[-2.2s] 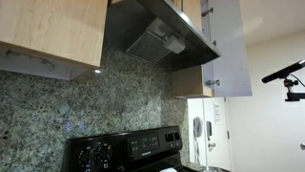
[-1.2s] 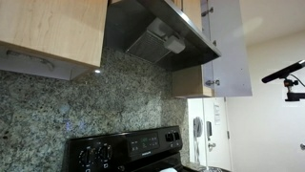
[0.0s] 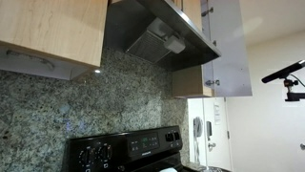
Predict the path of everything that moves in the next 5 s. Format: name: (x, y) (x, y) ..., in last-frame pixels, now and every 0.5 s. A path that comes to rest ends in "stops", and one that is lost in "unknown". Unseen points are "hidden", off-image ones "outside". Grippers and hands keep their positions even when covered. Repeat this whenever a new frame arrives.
light wooden cabinet door: hidden hidden hidden hidden hidden hidden (187, 2) (183, 3) (178, 3) stops

